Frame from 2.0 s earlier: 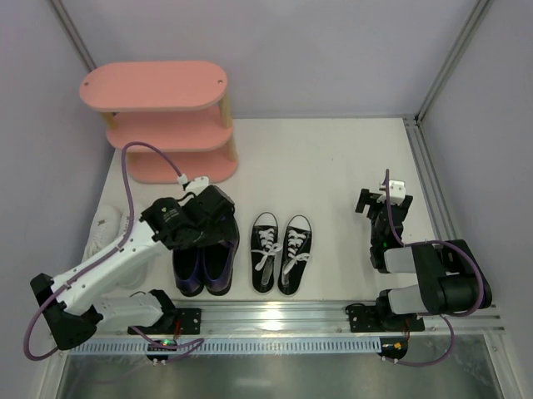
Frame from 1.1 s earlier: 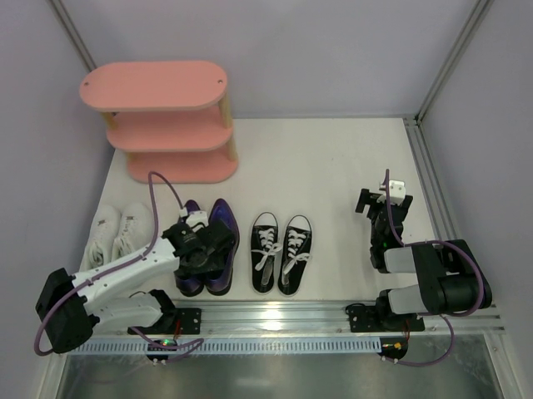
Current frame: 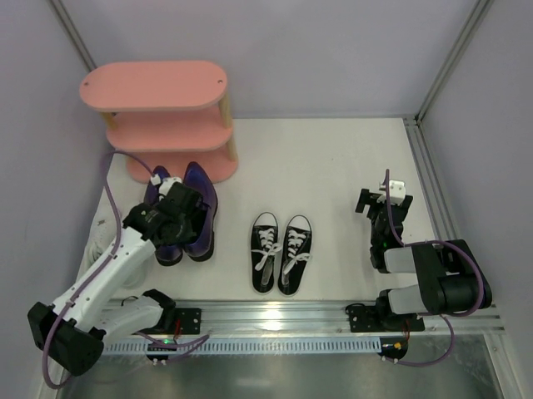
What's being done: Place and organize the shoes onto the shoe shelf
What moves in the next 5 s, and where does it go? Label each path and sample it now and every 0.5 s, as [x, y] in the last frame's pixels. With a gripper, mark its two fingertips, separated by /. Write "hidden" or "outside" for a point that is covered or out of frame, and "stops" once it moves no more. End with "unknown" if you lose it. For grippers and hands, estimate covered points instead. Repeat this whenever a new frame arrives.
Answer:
purple loafer: [164, 216] [167, 203] [166, 188] [163, 173] [164, 162] [164, 155] stops
purple loafer: [199, 212] [201, 206] [196, 189] [190, 172] [194, 161] [197, 154] stops
left gripper: [177, 226]/[190, 226] [173, 215]/[187, 217] [171, 197]/[184, 198] [169, 178]/[181, 179] [171, 168]/[182, 168] [164, 154]/[182, 153] [136, 137]/[174, 133] [121, 147]/[160, 142] [119, 172]/[154, 168] [108, 185]/[141, 181] [100, 191]/[134, 184]

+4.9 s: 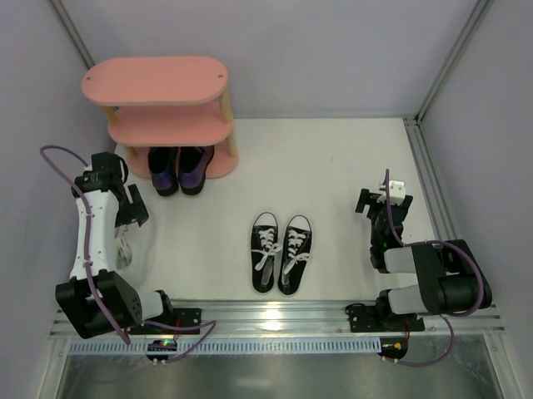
white sneaker: [102, 244] [102, 244] [102, 244] [102, 244] [102, 244] [102, 244] [102, 244] [102, 244] [104, 244] [123, 224] [120, 214]
white sneaker: [133, 244] [133, 244] [133, 244] [133, 244] [133, 244] [133, 244] [133, 244] [133, 244] [132, 243] [154, 221] [149, 206]
left gripper: [102, 190]/[133, 185] [98, 192]/[136, 182] [94, 193]/[139, 183] [56, 224]/[118, 193] [86, 200]/[126, 193] [93, 219]/[129, 216] [95, 229]/[126, 227] [98, 231]/[116, 227] [106, 240]/[115, 239] [127, 224]/[136, 222] [125, 214]/[134, 211]

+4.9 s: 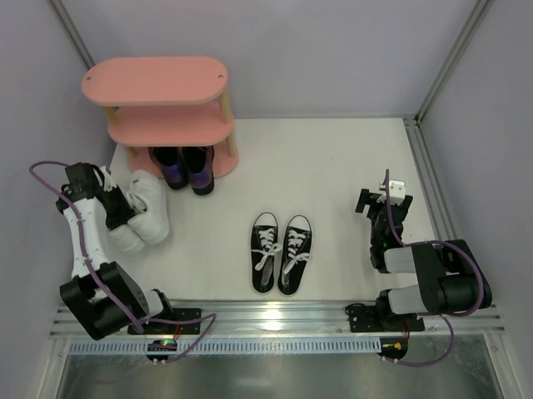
white sneaker: [120, 214] [121, 209] [123, 199] [135, 178] [146, 154] [147, 137] [149, 129] stops
white sneaker: [149, 207] [149, 198] [149, 185] [160, 165] [173, 147] [177, 134] [179, 126] [181, 123] stops
left gripper: [124, 214]/[133, 211] [128, 213]/[137, 210] [131, 206]/[140, 202] [142, 188]/[152, 183] [152, 162]/[161, 160] [153, 142]/[162, 141] [154, 134]/[164, 133] [154, 129]/[168, 127] [121, 103]/[158, 98] [113, 147]/[146, 138] [165, 200]/[179, 193]

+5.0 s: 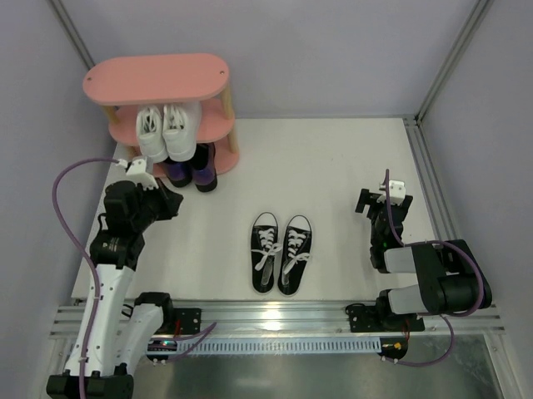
black sneaker with white laces: [264, 252] [264, 252] [264, 252] [264, 252] [264, 252] [264, 252] [264, 252] [264, 251] [252, 235] [199, 120] [160, 68]
black sneaker with white laces: [295, 254] [295, 254] [295, 254] [295, 254] [295, 254] [295, 254] [294, 254] [291, 255] [280, 241] [231, 123] [196, 70]
left gripper: [169, 204]/[182, 197] [229, 205]/[252, 210] [243, 201]/[278, 203] [262, 225]/[303, 226] [260, 231]/[308, 232] [261, 244]/[300, 245] [268, 256]/[294, 258] [270, 263]/[283, 265] [256, 249]/[268, 251] [203, 135]/[214, 138] [171, 84]/[182, 85]

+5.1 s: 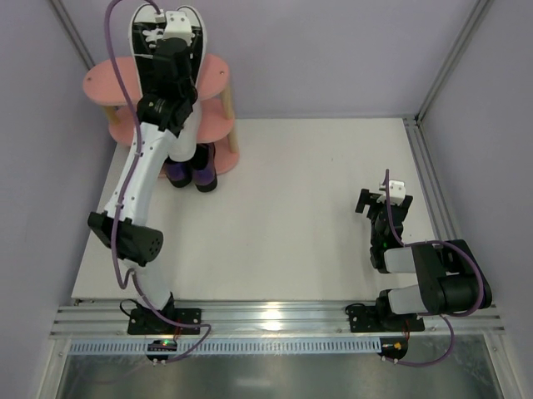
black sneaker with white laces: [149, 54] [146, 50] [122, 56] [129, 66] [134, 76] stops
black sneaker with white laces: [186, 56] [180, 52] [158, 56] [164, 66] [168, 72] stops
left gripper: [162, 70]/[172, 70] [160, 67]/[171, 67] [138, 71]/[149, 71] [135, 69]/[155, 67] [102, 40]/[164, 29] [105, 123]/[181, 111] [141, 206]/[193, 193] [146, 207]/[190, 189] [164, 187]/[205, 179] [176, 180]/[217, 174] [168, 180]/[212, 170]

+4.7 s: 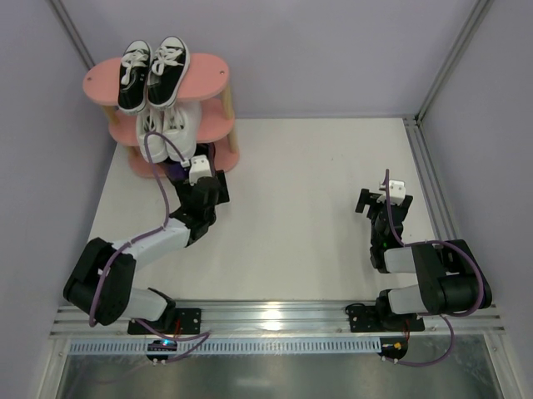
left gripper: [178, 179]/[221, 171] [159, 182]/[203, 169] [144, 182]/[189, 168] [142, 177]/[187, 168] [164, 181]/[185, 182] [176, 185]/[188, 195] [173, 188]/[190, 193] [160, 190]/[185, 187] [144, 185]/[178, 185] [130, 183]/[171, 186] [125, 188]/[169, 190]

